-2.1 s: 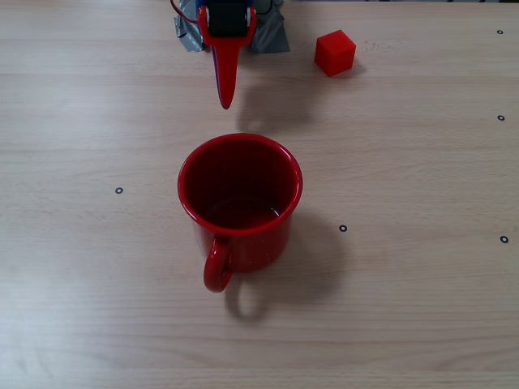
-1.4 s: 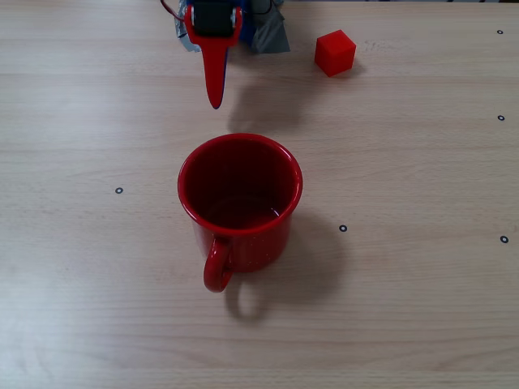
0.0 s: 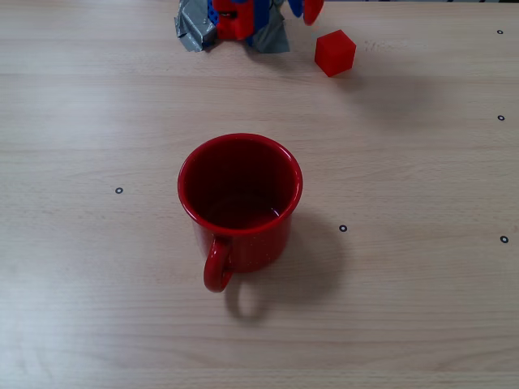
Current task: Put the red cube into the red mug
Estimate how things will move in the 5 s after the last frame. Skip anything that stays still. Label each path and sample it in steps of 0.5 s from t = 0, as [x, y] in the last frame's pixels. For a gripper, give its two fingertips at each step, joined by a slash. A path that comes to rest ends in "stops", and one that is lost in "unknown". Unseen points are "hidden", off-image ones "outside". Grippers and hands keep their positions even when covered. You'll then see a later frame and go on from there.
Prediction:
red cube: [335, 53] [335, 53] [335, 53] [335, 53] [335, 53] [335, 53] [335, 53] [336, 55] [332, 34] [348, 7] [288, 15]
red and blue gripper: [309, 23]/[298, 16] [344, 8]/[339, 7] [346, 4]/[342, 2] [393, 26]/[341, 8] [383, 44]/[322, 26] [381, 60]/[324, 42] [375, 67]/[328, 46] [354, 66]/[332, 48] [349, 46]/[330, 28] [368, 14]/[348, 2] [306, 23]/[287, 9]

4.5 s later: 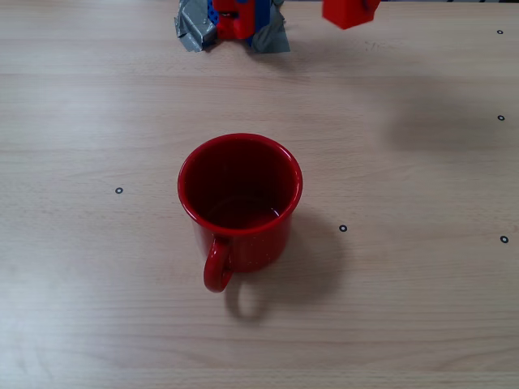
red cube: [349, 6] [284, 20] [236, 86] [242, 135] [249, 184] [253, 217] stops
red and blue gripper: [369, 11]/[349, 0] [302, 28]/[283, 13] [250, 97]/[234, 75] [257, 140]/[239, 105] [265, 184]/[244, 135] [269, 200]/[250, 155] [265, 165]/[259, 155] [241, 70]/[239, 76] [222, 65]/[221, 70] [221, 94]/[221, 95] [222, 104]/[222, 105]

